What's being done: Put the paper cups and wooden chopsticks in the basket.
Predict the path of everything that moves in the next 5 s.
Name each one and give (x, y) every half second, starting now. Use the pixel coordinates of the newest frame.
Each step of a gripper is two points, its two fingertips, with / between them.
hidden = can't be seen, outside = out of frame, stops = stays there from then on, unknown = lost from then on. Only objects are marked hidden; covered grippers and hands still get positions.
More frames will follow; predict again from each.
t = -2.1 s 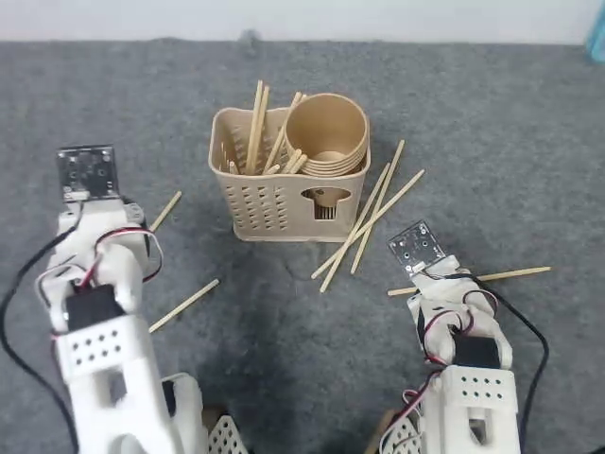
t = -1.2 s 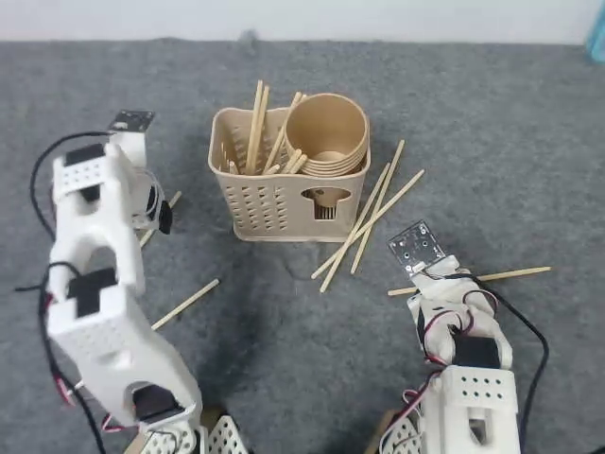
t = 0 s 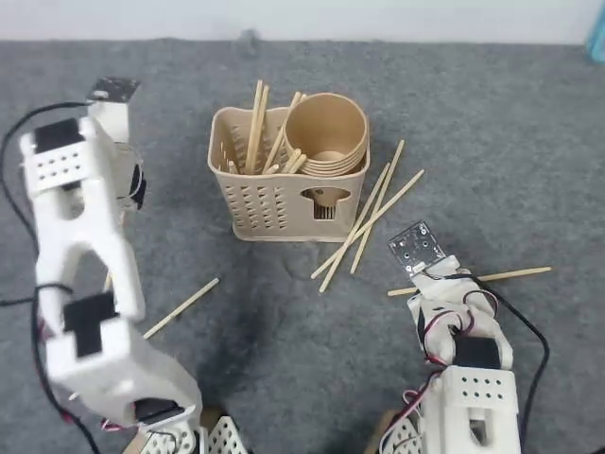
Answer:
wooden chopstick: (117, 240) hidden (117, 93) (170, 97) (214, 105) (228, 130) (233, 140) stops
left gripper: (123, 204)/(135, 208) (112, 180)/(123, 180) (98, 74)/(111, 66) (152, 74)/(164, 67) (185, 87)/(199, 80) (133, 155)/(157, 138) (123, 230)/(151, 211) (140, 236)/(168, 219) (147, 248)/(175, 232) stops
right gripper: (427, 303)/(439, 295) (427, 303)/(439, 295) (427, 303)/(439, 295) (427, 303)/(439, 295) (427, 302)/(439, 295) (427, 300)/(439, 292) (428, 287)/(441, 281) (440, 279)/(452, 274) (431, 295)/(444, 283) (431, 310)/(437, 289) (416, 306)/(420, 284)

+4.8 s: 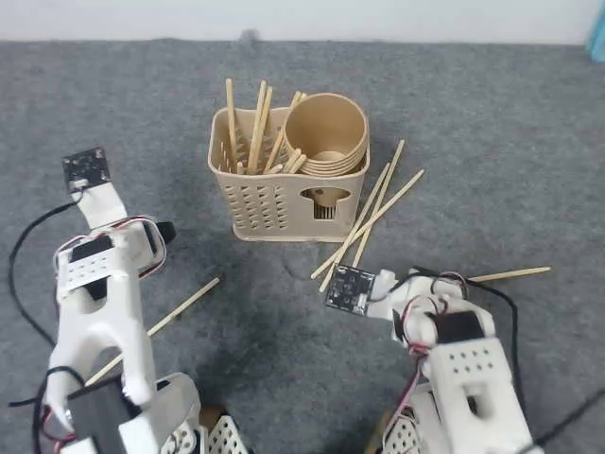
wooden chopstick: (470, 281) (470, 281) (480, 327) (456, 292) (431, 257) (406, 221) (324, 223) (273, 139) (236, 79) (231, 87) (246, 131)
right gripper: (420, 308)/(424, 287) (410, 303)/(414, 280) (409, 293)/(413, 286) (412, 253)/(418, 247) (414, 212)/(423, 209) (416, 171)/(428, 170) (352, 181)/(368, 177) (295, 80)/(309, 75) (216, 7)/(229, 6) (196, 23)/(207, 18) (230, 86)/(240, 81)

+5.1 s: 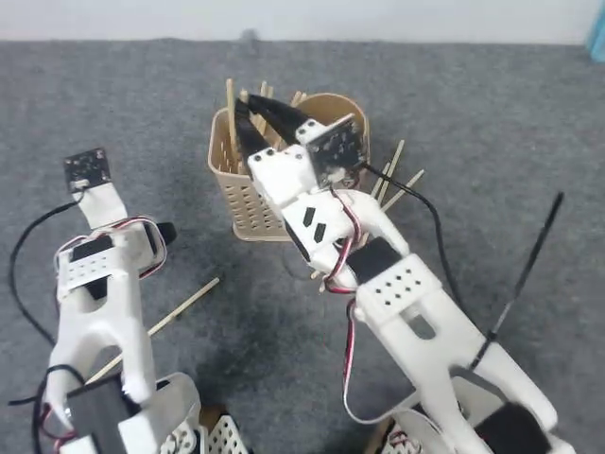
right gripper: (238, 100)/(249, 96) (253, 123)/(265, 120) (268, 125)/(285, 117) (342, 144)/(358, 133) (416, 163)/(431, 148) (417, 168)/(433, 165) (419, 174)/(435, 182) (418, 174)/(434, 184) (413, 169)/(429, 181) (408, 171)/(424, 182) (411, 178)/(423, 187)

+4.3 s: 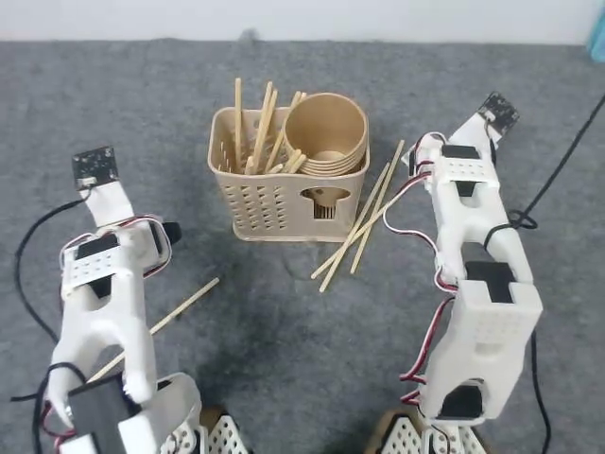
wooden chopstick: (368, 224) (366, 228) (365, 232) (365, 234) (365, 275) (364, 304) (360, 290) (346, 259) (315, 199) (281, 125) (260, 132)
right gripper: (407, 168)/(424, 181) (410, 175)/(423, 185) (412, 182)/(422, 189) (415, 184)/(422, 189) (402, 201)/(410, 205) (389, 216)/(399, 219) (378, 219)/(389, 219) (370, 209)/(385, 207) (361, 171)/(379, 166) (309, 90)/(323, 84) (263, 91)/(275, 88)

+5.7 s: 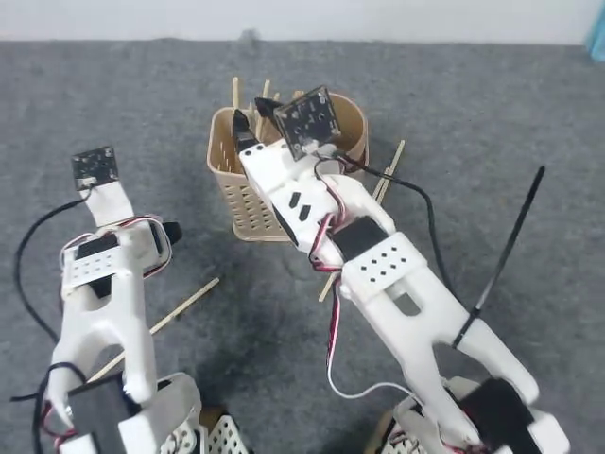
right gripper: (237, 111)/(257, 99) (321, 116)/(342, 112) (406, 121)/(426, 125) (396, 190)/(416, 193) (408, 197)/(428, 202) (407, 171)/(428, 177) (405, 164)/(425, 170) (403, 158)/(423, 164) (403, 160)/(423, 166) stops

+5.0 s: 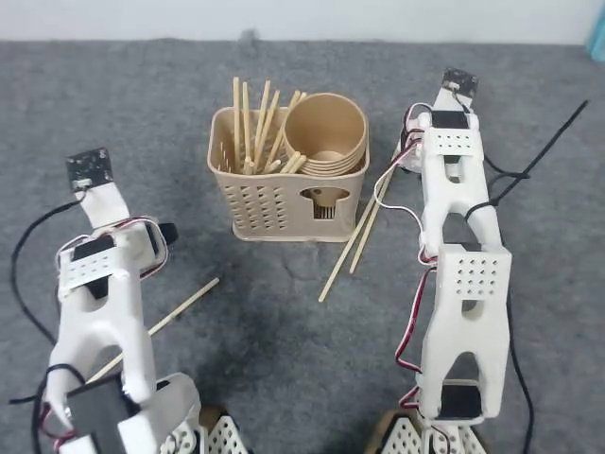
wooden chopstick: (377, 207) (377, 207) (377, 207) (376, 208) (376, 208) (376, 208) (376, 208) (376, 208) (391, 222) (399, 259) (409, 271)
right gripper: (399, 163)/(419, 168) (397, 145)/(416, 152) (394, 145)/(412, 152) (390, 145)/(409, 152) (388, 145)/(406, 152) (387, 144)/(405, 150) (386, 146)/(403, 151) (389, 151)/(398, 153) (392, 160)/(401, 161) (397, 192)/(406, 192) (410, 201)/(420, 201)

